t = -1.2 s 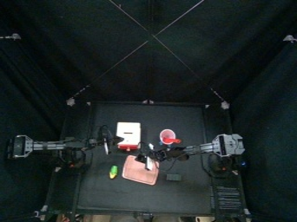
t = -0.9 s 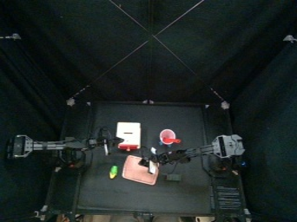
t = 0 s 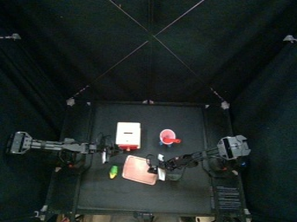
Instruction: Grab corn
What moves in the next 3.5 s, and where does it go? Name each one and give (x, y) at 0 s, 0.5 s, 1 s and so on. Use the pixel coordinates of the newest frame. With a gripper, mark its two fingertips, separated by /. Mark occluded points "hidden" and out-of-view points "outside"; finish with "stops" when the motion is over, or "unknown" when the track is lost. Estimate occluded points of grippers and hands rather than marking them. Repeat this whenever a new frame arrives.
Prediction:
left gripper: (124, 152)/(124, 150) (118, 160)/(118, 158) (108, 162)/(114, 154) (107, 167)/(115, 159) (106, 173)/(116, 164) (107, 176)/(118, 169) (108, 177)/(117, 172) (109, 176)/(116, 174)
right gripper: (147, 172)/(148, 171) (151, 162)/(151, 160) (160, 148)/(160, 147) (163, 150)/(163, 149) (167, 152)/(167, 151) stops

